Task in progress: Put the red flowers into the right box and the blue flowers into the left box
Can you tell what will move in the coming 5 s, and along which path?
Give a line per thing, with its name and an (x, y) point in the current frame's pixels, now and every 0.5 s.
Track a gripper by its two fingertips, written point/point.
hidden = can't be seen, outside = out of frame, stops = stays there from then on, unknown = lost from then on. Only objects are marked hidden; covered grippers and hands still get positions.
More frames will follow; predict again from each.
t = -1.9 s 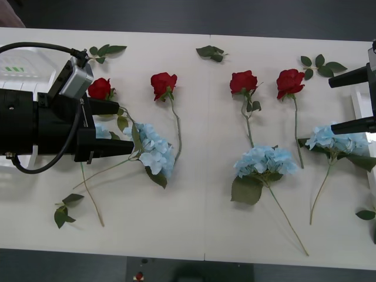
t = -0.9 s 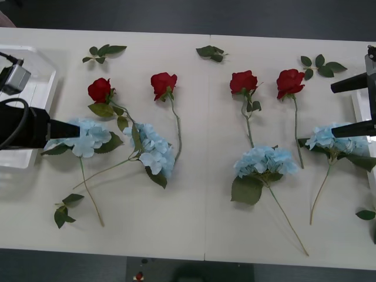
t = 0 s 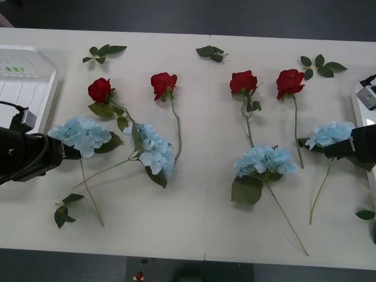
blue hydrangea flower: (83, 152) (83, 152) (83, 152) (83, 152) (83, 152) (77, 149) (46, 102) (1, 76) hidden hidden (7, 99)
blue hydrangea flower: (143, 155) (143, 155) (143, 155) (143, 155) (143, 155) (143, 155) (144, 150) (112, 155) stops
blue hydrangea flower: (335, 155) (335, 155) (335, 155) (335, 155) (335, 155) (335, 155) (335, 155) (329, 150) (331, 113) (300, 89) (272, 66)
left gripper: (70, 155)/(81, 155) (72, 156)/(86, 155) (74, 157)/(94, 155) (75, 159)/(95, 157) (80, 159)/(87, 158) (74, 157)/(78, 156) (39, 115)/(43, 115) outside outside outside outside
right gripper: (340, 147)/(324, 152) (340, 156)/(318, 159) (337, 159)/(314, 160) (337, 163)/(314, 164) (335, 168)/(309, 169) (335, 171)/(307, 172) (328, 173)/(320, 174) (327, 169)/(323, 169) (327, 140)/(323, 140) (294, 124)/(291, 124) (265, 109)/(263, 107)

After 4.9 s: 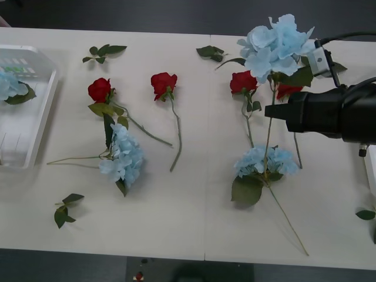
blue hydrangea flower: (274, 70) (262, 47) (251, 31) (221, 26) (206, 23) (206, 23) (206, 24) (188, 22) (128, 19) (9, 26) (5, 74)
left gripper: outside (18, 68)/(30, 63) (78, 79)/(87, 75) (150, 103)/(162, 101) (199, 113)/(214, 111) (207, 105)/(223, 102) (209, 101)/(218, 99) (195, 90)/(198, 89) (141, 69)/(144, 67) (29, 65)/(32, 63) outside
right gripper: (267, 112)/(265, 110) (258, 96)/(256, 94) (244, 77)/(241, 75) (213, 53)/(210, 51) (197, 43)/(195, 40) (196, 42)/(194, 40) (196, 42)/(194, 40) (197, 44)/(192, 39) (202, 46)/(194, 34) (222, 38)/(215, 25) (257, 54)/(250, 46)

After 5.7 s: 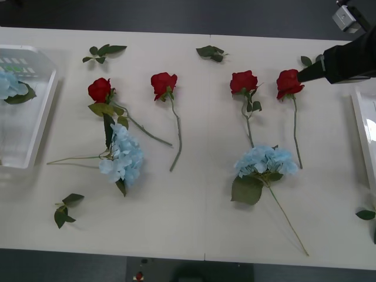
blue hydrangea flower: (1, 141) (1, 135) stops
red rose: (293, 105) (293, 105) (293, 105) (293, 105) (293, 105) (293, 105) (293, 104) (300, 90) (349, 66) hidden hidden
left gripper: outside outside outside outside (1, 115)/(5, 112) (46, 126)/(52, 124) (76, 145)/(83, 146) (94, 153)/(103, 160) (94, 153)/(104, 170) (94, 152)/(104, 175) (97, 159)/(102, 171)
right gripper: (307, 77)/(298, 77) (323, 87)/(313, 88) (326, 89)/(314, 90) (314, 104)/(298, 105) (303, 110)/(280, 111) (300, 112)/(287, 113) (299, 111)/(293, 112) (307, 96)/(303, 96) outside outside outside

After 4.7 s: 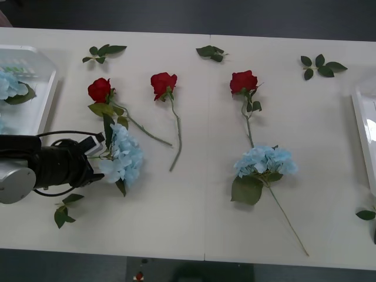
blue hydrangea flower: (112, 155) (115, 159) (115, 143) (77, 129) (39, 116) (1, 103) (11, 110) (12, 113) stops
left gripper: (94, 152)/(104, 176) (99, 163)/(101, 168) (102, 149)/(105, 153) outside outside outside outside outside outside (40, 101)/(51, 99) (68, 102)/(82, 102)
right gripper: outside outside outside outside outside (327, 76)/(313, 76) (299, 90)/(282, 91) (278, 100)/(259, 103) (261, 109)/(241, 112) (255, 116)/(234, 118) (254, 119)/(238, 120)

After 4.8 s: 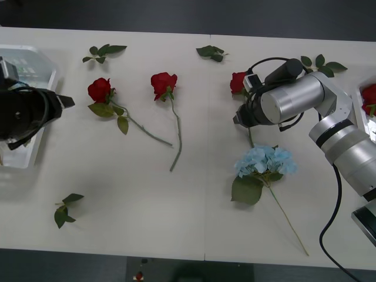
red rose: (247, 103) (248, 103) (251, 96) (263, 84) (312, 66) (350, 52) hidden hidden hidden hidden hidden
red rose: (117, 109) (117, 109) (117, 109) (117, 109) (117, 109) (117, 109) (117, 109) (114, 112) (117, 108) (129, 89) (187, 55)
left gripper: (60, 102)/(74, 102) (79, 104)/(93, 101) (94, 106)/(110, 100) (105, 109)/(122, 99) (110, 112)/(126, 102) (113, 116)/(130, 106) (115, 121)/(132, 111) (117, 122)/(127, 117) (119, 118)/(123, 115) (129, 97)/(133, 95) (186, 53)/(191, 51)
right gripper: (255, 119)/(234, 120) (253, 120)/(243, 121) (255, 113)/(250, 114) (268, 100)/(264, 101) (314, 79)/(310, 79) (351, 62)/(347, 62) outside outside outside outside outside

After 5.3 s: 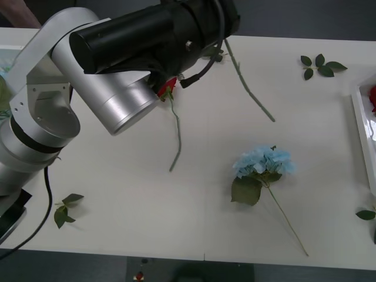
red rose: (222, 35) (289, 42) (288, 44) (288, 45) (288, 45) (288, 45) (288, 46) (289, 45) (304, 40) (345, 30) (369, 26)
left gripper: (220, 26)/(225, 24) (290, 41)/(295, 38) (289, 46)/(294, 43) (288, 46)/(293, 43) (288, 46)/(293, 43) (288, 46)/(293, 43) (288, 46)/(293, 43) (286, 47)/(299, 36) (281, 50)/(323, 8) (280, 50)/(323, 7) (275, 50)/(318, 8)
right gripper: outside (375, 109)/(369, 107) (369, 87)/(358, 98) (359, 78)/(350, 82) (348, 73)/(341, 70) (331, 78)/(326, 76) (314, 84)/(311, 81) (302, 87)/(301, 84) (319, 77)/(317, 74) (350, 66)/(348, 63) outside

